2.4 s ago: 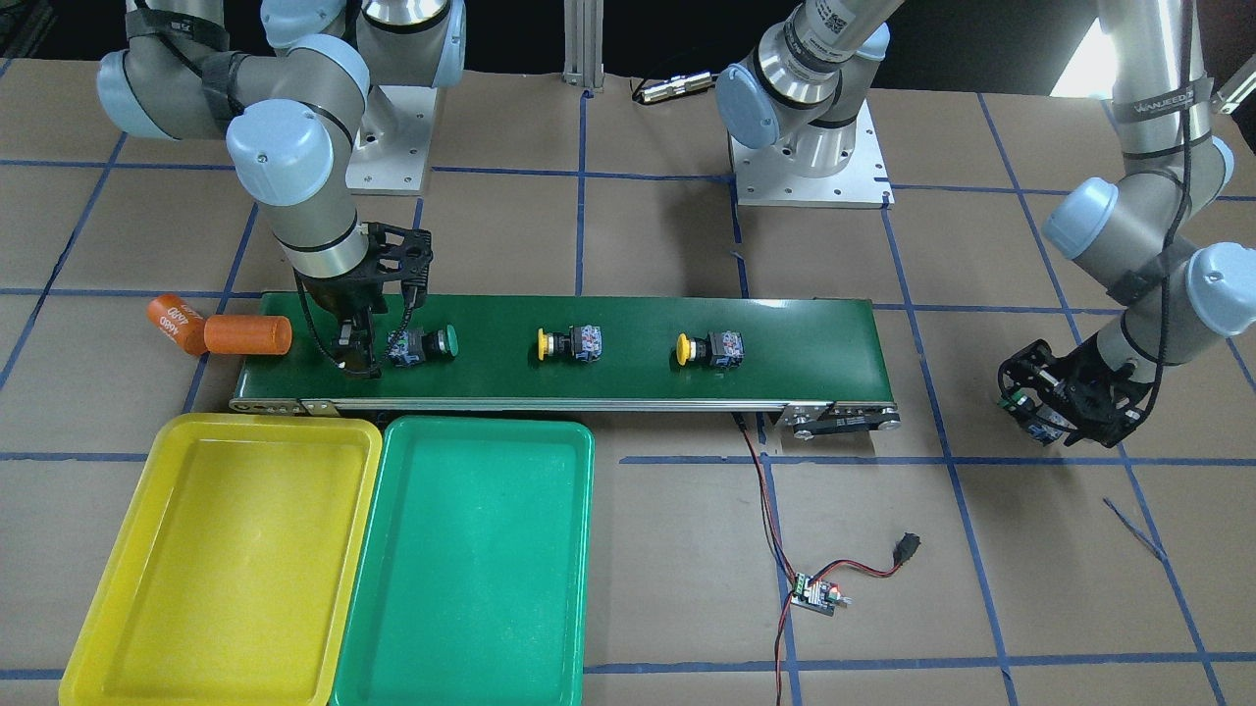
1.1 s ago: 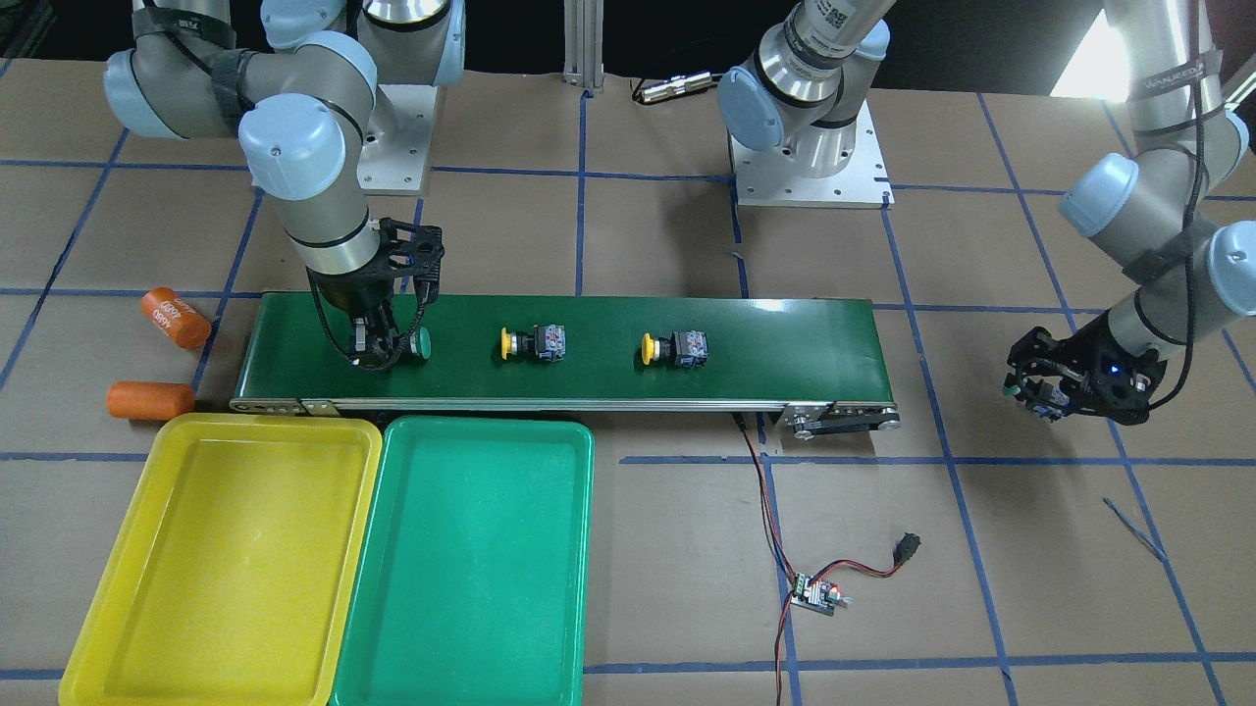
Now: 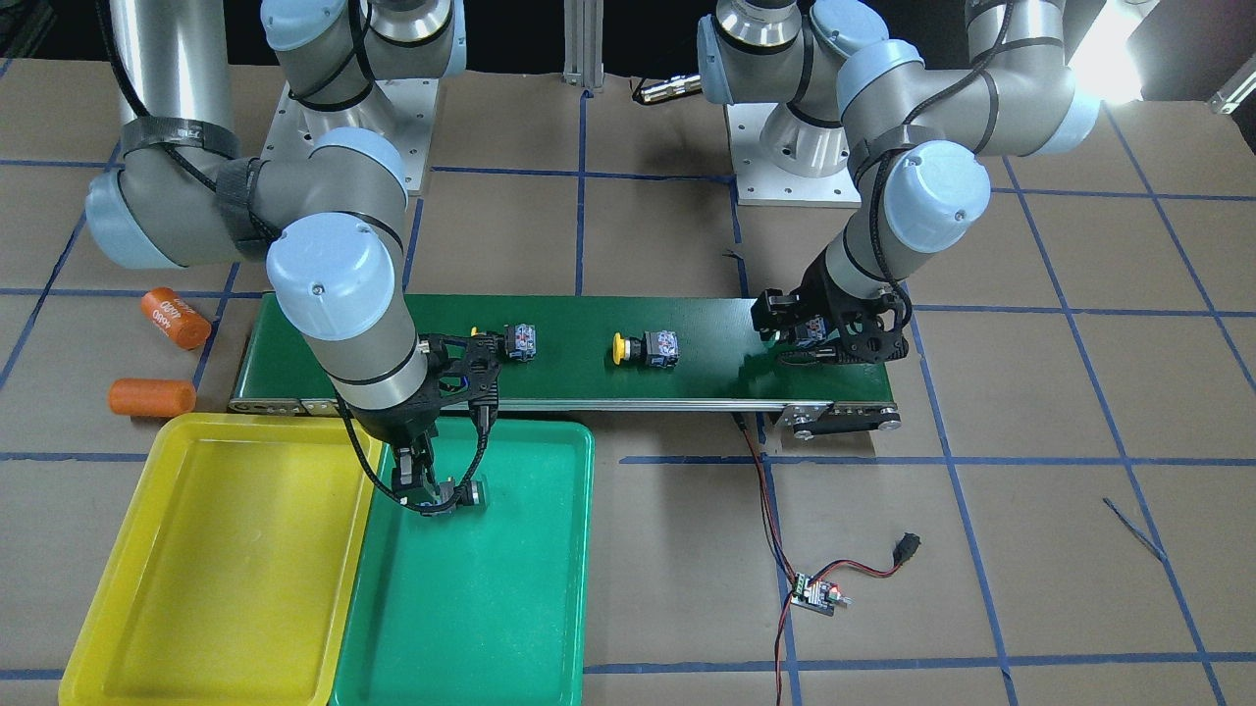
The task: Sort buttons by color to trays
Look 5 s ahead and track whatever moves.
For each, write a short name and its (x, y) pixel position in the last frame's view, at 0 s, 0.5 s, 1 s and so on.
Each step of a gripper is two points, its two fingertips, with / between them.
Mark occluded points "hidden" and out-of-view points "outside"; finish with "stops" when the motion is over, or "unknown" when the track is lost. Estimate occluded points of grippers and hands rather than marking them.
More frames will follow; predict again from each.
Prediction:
yellow-capped push button: (504, 341) (492, 342) (479, 343) (466, 342) (452, 342) (439, 341) (427, 341) (407, 351) (378, 372) (347, 396) (303, 435)
yellow-capped push button: (646, 349) (634, 349) (622, 349) (610, 349) (597, 349) (584, 349) (571, 349) (556, 349) (542, 348) (527, 347) (511, 347)
green-capped push button: (795, 333) (779, 340) (763, 347) (751, 346) (738, 346) (726, 345) (713, 345) (700, 345) (686, 345) (672, 345) (657, 345)
robot's left gripper: (821, 329)/(767, 333) (819, 335)/(754, 340) (852, 332)/(778, 337) (880, 266)/(797, 269) (905, 240)/(817, 241) (929, 239)/(838, 236) (932, 231)/(840, 227) (934, 233)/(842, 229) (933, 235)/(841, 231) (934, 236)/(842, 232) (943, 238)/(851, 236)
robot's right gripper: (430, 441)/(430, 484) (420, 412)/(420, 484) (365, 356)/(358, 424) (355, 324)/(347, 388) (362, 312)/(355, 375) (375, 308)/(366, 369) (410, 304)/(402, 364) (430, 305)/(423, 363) (424, 330)/(420, 357) (371, 402)/(363, 431) (262, 477)/(252, 511)

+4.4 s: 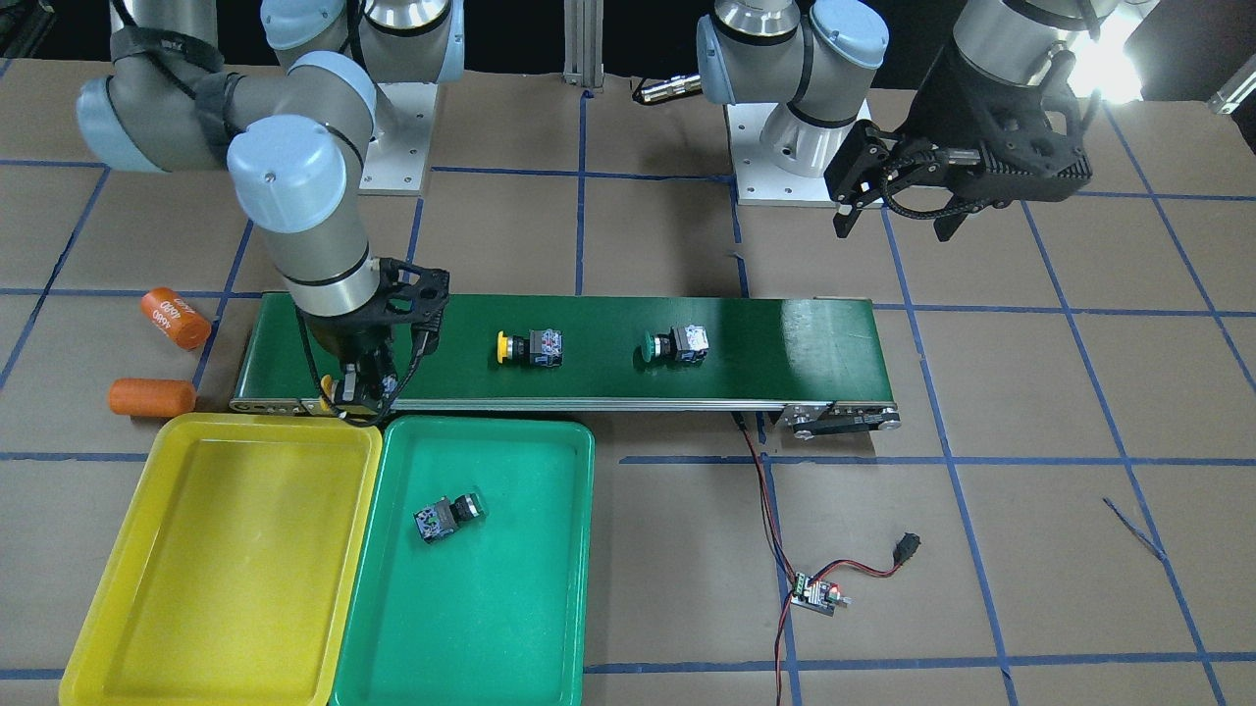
yellow-capped push button: (355, 388) (311, 428) (267, 467) (223, 507) stops
yellow-capped push button: (530, 347) (514, 347) (498, 347) (483, 347) (470, 347) (457, 347) (443, 347) (428, 346) (409, 348) (340, 401) (271, 454)
green-capped push button: (675, 345) (660, 345) (645, 345) (630, 345) (617, 345) (604, 345) (590, 345) (576, 344) (561, 343) (547, 343) (533, 343)
robot's right gripper: (389, 379)/(382, 407) (281, 472)/(270, 505) (226, 477)/(214, 519) (239, 422)/(219, 497) (310, 333)/(301, 400) (356, 309)/(352, 373) (401, 315)/(395, 377) (417, 313)/(411, 374) (417, 328)/(414, 364) (398, 354)/(394, 382) (286, 438)/(278, 471)

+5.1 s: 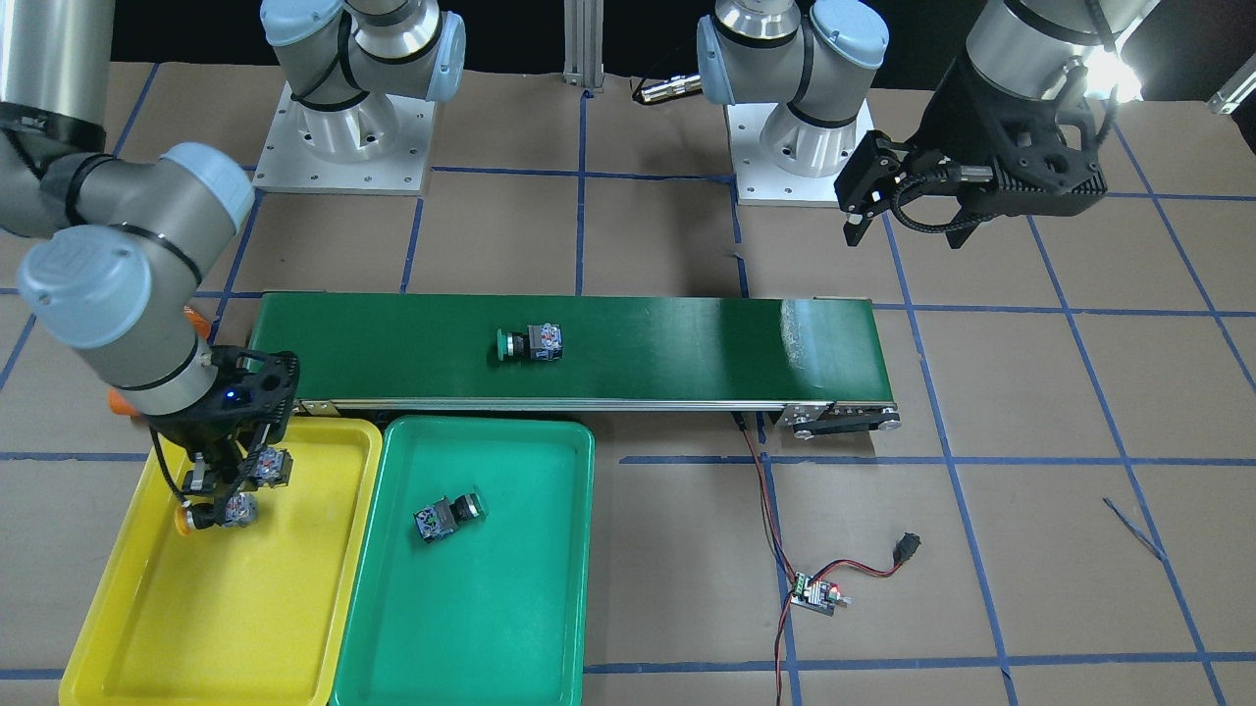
green-capped push button: (530, 343) (516, 343) (502, 343) (489, 343) (476, 343) (463, 343) (450, 342) (439, 350) (433, 399) (428, 448) (429, 454)
robot's right gripper: (263, 449)/(254, 482) (250, 442)/(237, 493) (310, 370)/(302, 439) (373, 321)/(369, 384) (406, 316)/(401, 376) (423, 315)/(417, 374) (436, 311)/(431, 369) (434, 322)/(430, 366) (427, 347)/(425, 372) (420, 435)/(416, 464) (418, 448)/(414, 490)

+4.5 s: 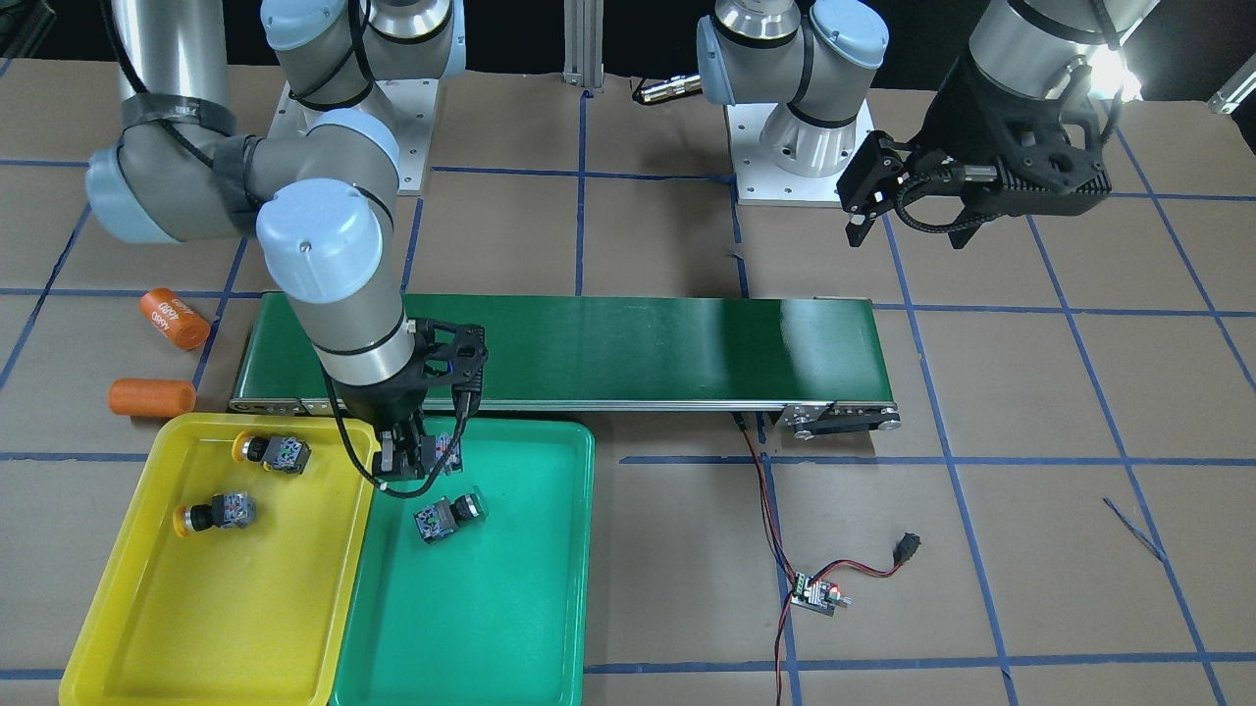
robot's right gripper: (419, 440)/(415, 470) (419, 445)/(413, 492) (413, 419)/(404, 495) (381, 321)/(370, 405) (374, 226)/(355, 307) (394, 213)/(319, 279) (405, 199)/(297, 216) (398, 187)/(290, 193) (407, 189)/(307, 194) (399, 199)/(294, 204) (394, 216)/(287, 221)

